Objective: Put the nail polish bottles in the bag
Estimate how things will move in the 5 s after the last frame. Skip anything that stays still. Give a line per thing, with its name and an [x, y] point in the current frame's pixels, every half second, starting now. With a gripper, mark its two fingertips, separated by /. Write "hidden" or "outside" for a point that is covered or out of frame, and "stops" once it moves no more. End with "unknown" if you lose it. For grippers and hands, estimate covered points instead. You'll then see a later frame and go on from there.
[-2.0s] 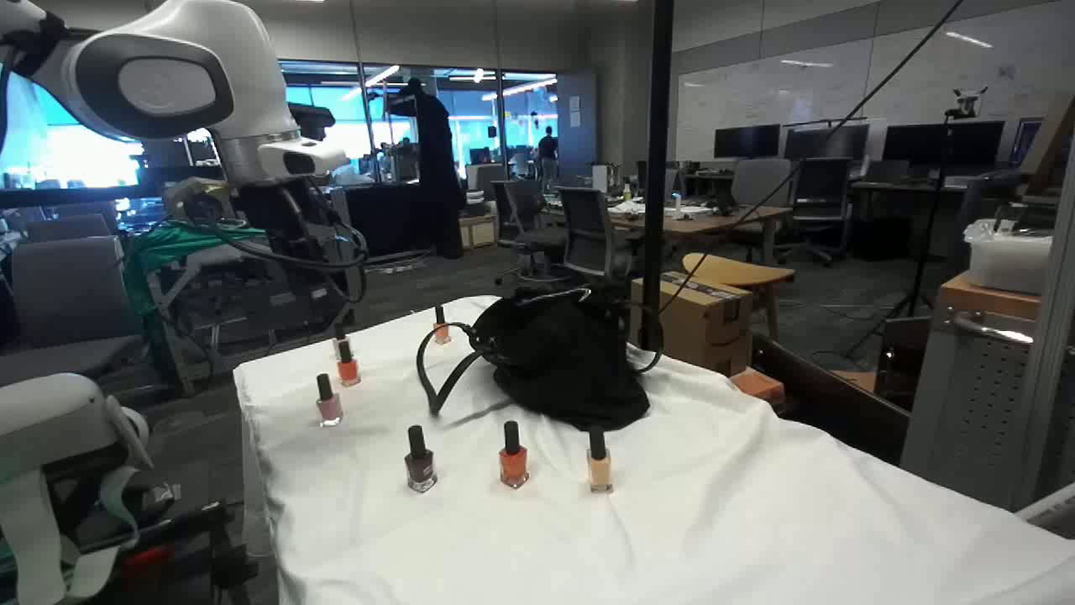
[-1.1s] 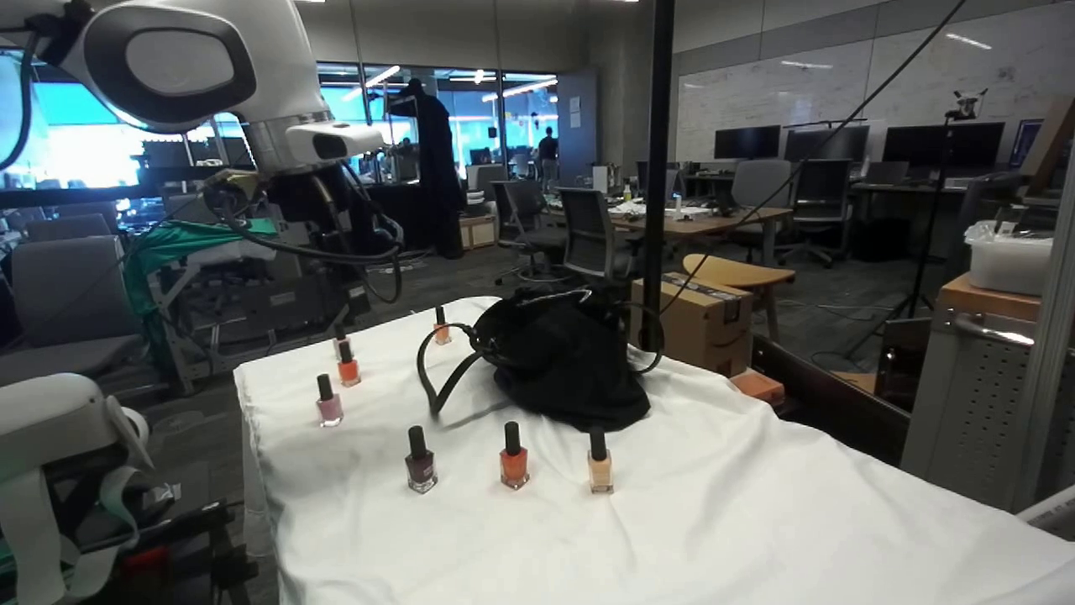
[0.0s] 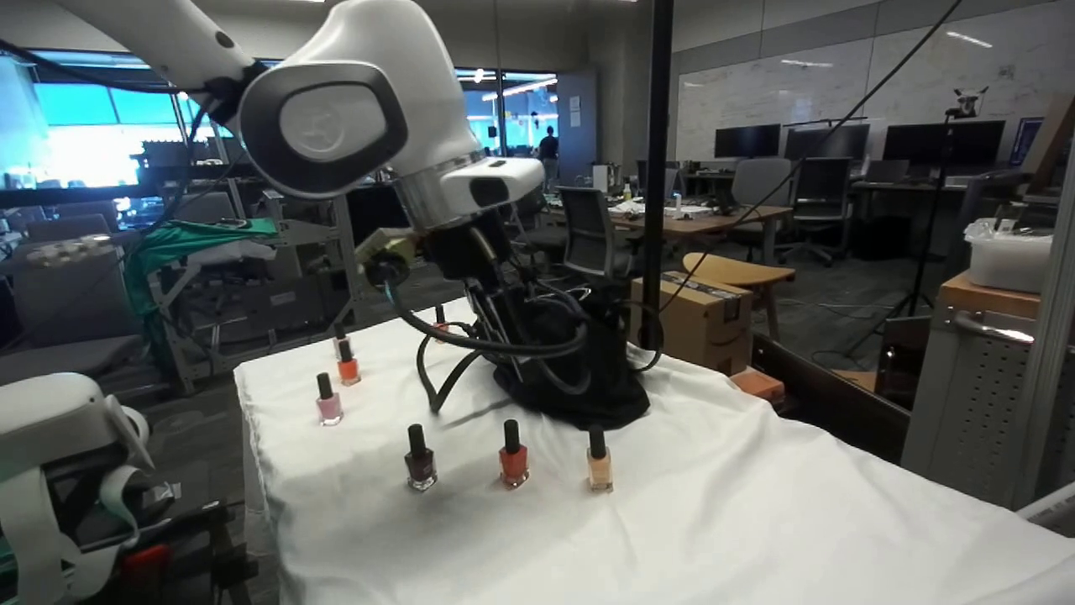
gripper: [530, 376]/[501, 348] [606, 422]/[569, 390] [608, 462]/[570, 424] [599, 488]/[560, 447] [605, 503]/[564, 461] [618, 488]/[574, 448] [628, 477]/[584, 437] [632, 488]/[591, 445] [630, 494]/[591, 450] [626, 494]/[593, 456] [616, 487]/[599, 468]

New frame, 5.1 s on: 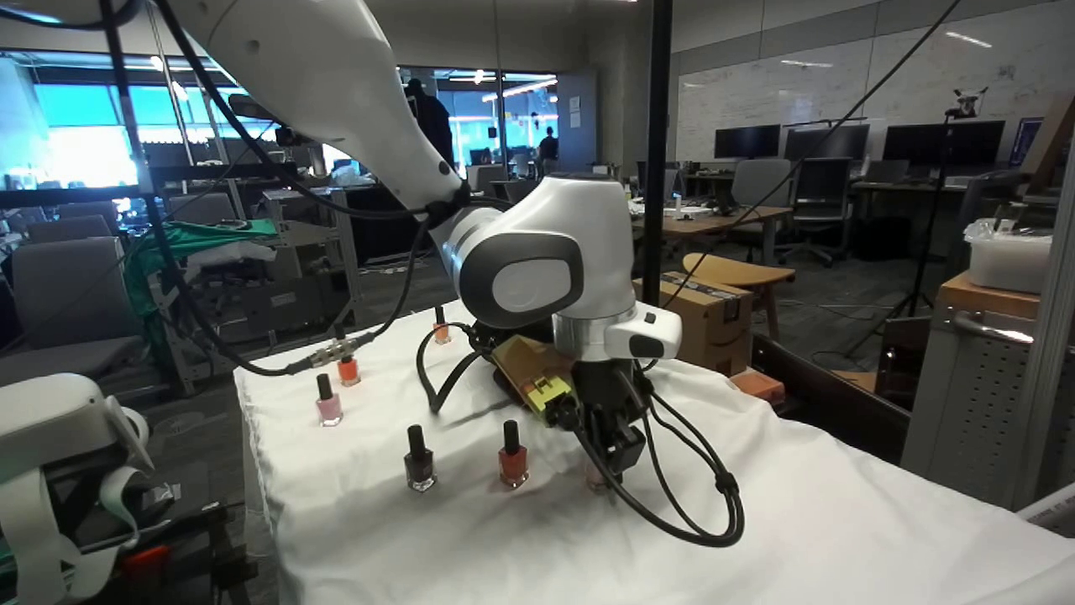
peach nail polish bottle: [596, 460] [592, 443] [568, 377] [521, 313] [484, 283] [489, 275] [513, 289] hidden hidden hidden hidden
gripper: [615, 487]/[599, 468] [612, 471]/[595, 454] [591, 398]/[574, 387] [543, 324]/[527, 320] [502, 293]/[487, 293] [509, 283]/[494, 284] [531, 289]/[514, 289] [554, 284]/[521, 285] [537, 282]/[503, 282] [481, 288]/[450, 286] [435, 336]/[409, 329]

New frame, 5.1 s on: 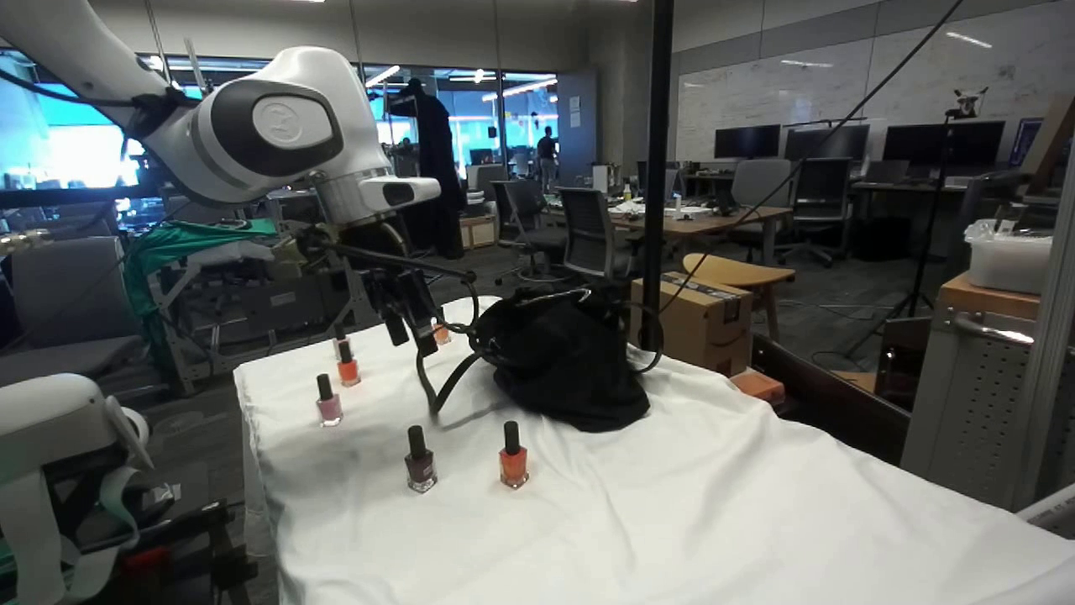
gripper: [431, 351]/[404, 343] [451, 387]/[414, 376] [479, 423]/[432, 411] [494, 442]/[443, 429] [497, 459]/[445, 444] [499, 464]/[446, 449] [507, 456]/[454, 442] [515, 455]/[462, 441] [525, 463]/[471, 448] [537, 468]/[483, 453] [551, 465]/[497, 450]

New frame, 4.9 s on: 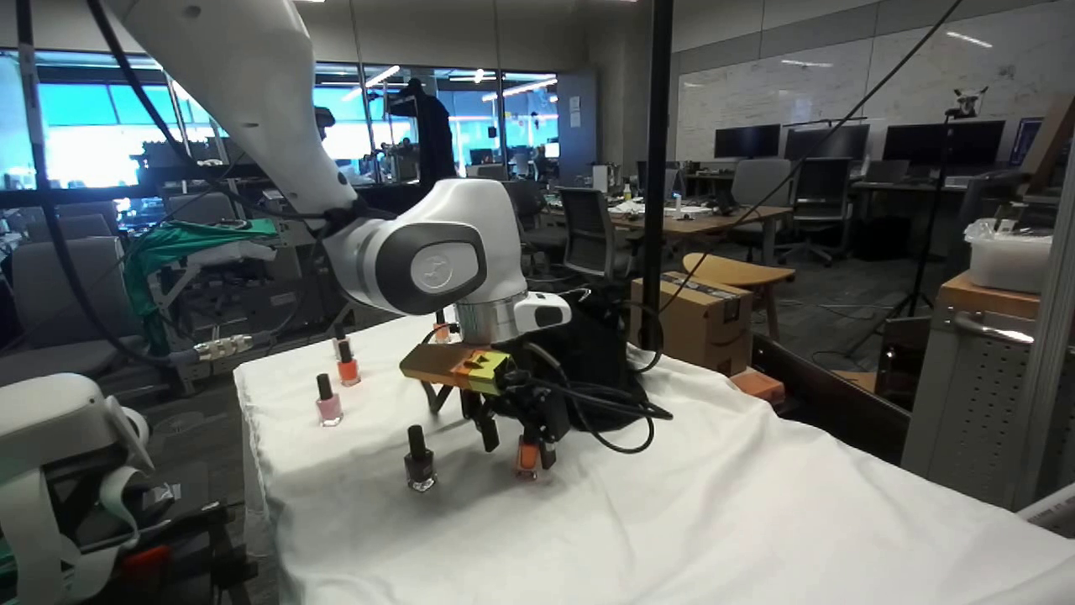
red-orange nail polish bottle: [529, 449] [528, 450] [527, 451] [526, 452] [532, 456] [539, 459] [528, 426] [497, 354] [480, 300] [498, 287] [522, 293]
gripper: [548, 464]/[494, 450] [554, 473]/[500, 457] [545, 478]/[491, 461] [539, 476]/[486, 460] [557, 468]/[512, 455] [567, 467]/[544, 460] [554, 440]/[532, 435] [521, 356]/[501, 357] [498, 299]/[480, 302] [516, 287]/[499, 290] [542, 296]/[525, 299]

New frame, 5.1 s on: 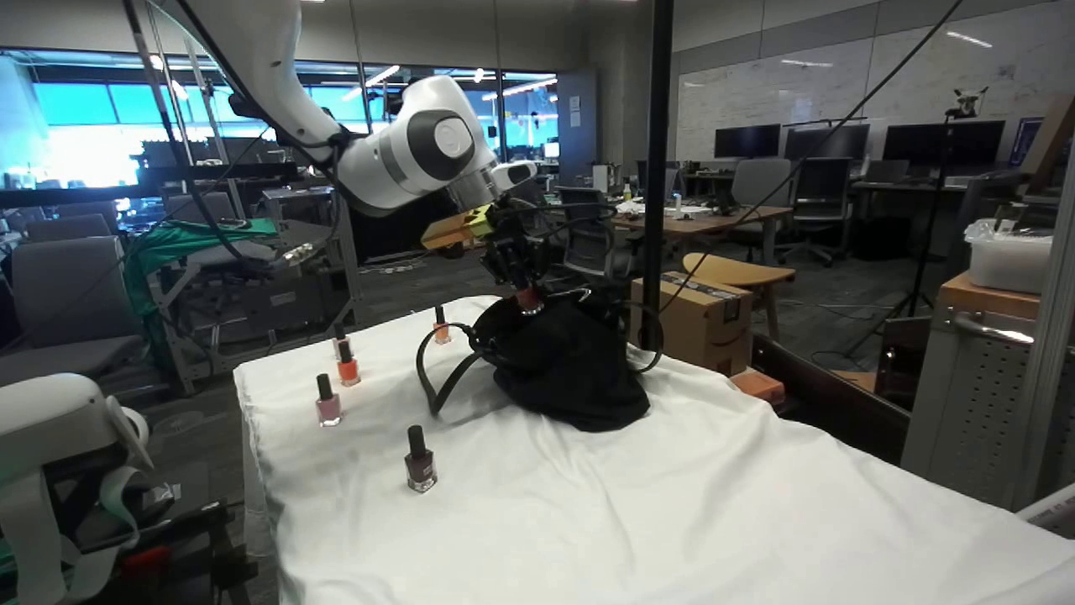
gripper: [546, 296]/[529, 299] [573, 292]/[543, 297] [553, 294]/[514, 297] [474, 313]/[440, 308] [414, 362]/[385, 350] [409, 415]/[374, 396] [426, 445]/[380, 423] [425, 457]/[374, 434] [430, 468]/[378, 448] [434, 480]/[382, 461] [444, 477]/[394, 460]

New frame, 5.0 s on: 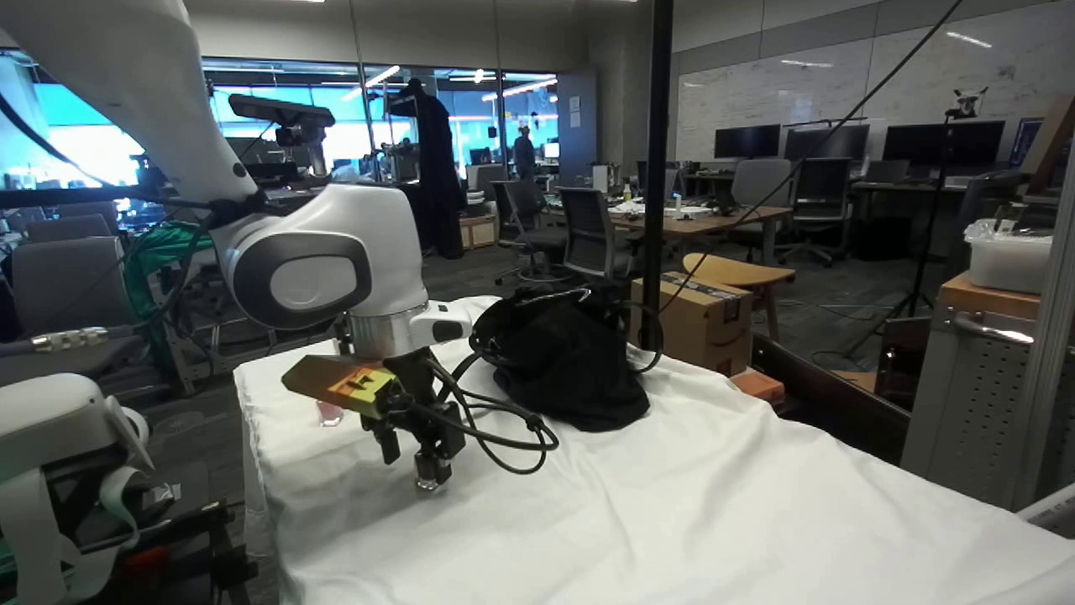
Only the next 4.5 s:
dark purple nail polish bottle: [427, 460] [420, 460] [429, 428] [439, 394] [458, 340] [478, 312] [506, 300] [534, 298] hidden hidden
gripper: [444, 477]/[394, 460] [434, 480]/[409, 472] [437, 476]/[414, 470] [455, 416]/[434, 414] [472, 352]/[452, 354] [494, 323]/[475, 325] [523, 309]/[504, 312] [552, 304]/[532, 307] [573, 300]/[536, 302] [528, 302]/[490, 298]

